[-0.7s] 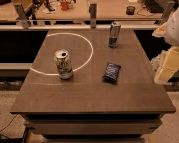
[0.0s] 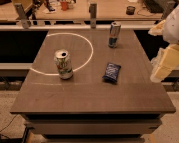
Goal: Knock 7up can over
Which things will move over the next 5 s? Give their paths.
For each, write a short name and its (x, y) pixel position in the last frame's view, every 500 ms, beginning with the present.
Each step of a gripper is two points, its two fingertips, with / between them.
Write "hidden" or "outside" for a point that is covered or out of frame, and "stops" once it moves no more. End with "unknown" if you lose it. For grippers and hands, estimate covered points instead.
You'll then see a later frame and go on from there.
robot gripper with yellow fingers: (153, 79)/(149, 32) (138, 78)/(139, 34) (122, 77)/(128, 37) (100, 79)/(112, 40) (85, 78)/(102, 40) (74, 76)/(94, 40) (63, 73)/(86, 40) (59, 75)/(85, 42) (55, 77)/(81, 45) (52, 79)/(77, 47) (50, 79)/(73, 49)

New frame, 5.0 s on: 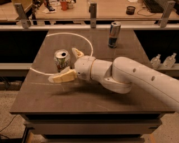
green and white 7up can: (63, 64) (63, 64) (61, 61) (61, 54) (61, 40) (62, 29) (68, 20) (73, 27) (78, 35) (83, 44) (88, 56)
robot gripper with yellow fingers: (50, 79)/(73, 49) (48, 71)/(65, 51) (47, 65)/(61, 49) (47, 57)/(60, 42) (47, 45)/(59, 28) (50, 36)/(59, 17) (58, 29)/(62, 12) (66, 38)/(67, 20) (74, 47)/(72, 28) (81, 57)/(77, 38) (87, 70)/(80, 51)

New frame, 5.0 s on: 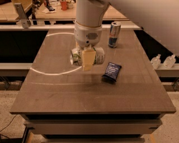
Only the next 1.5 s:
green and white 7up can: (88, 56) (86, 65) (85, 71) (84, 74)
robot gripper with yellow fingers: (87, 70)/(80, 51) (85, 79)/(80, 60) (83, 84)/(80, 66) (82, 87)/(79, 68)

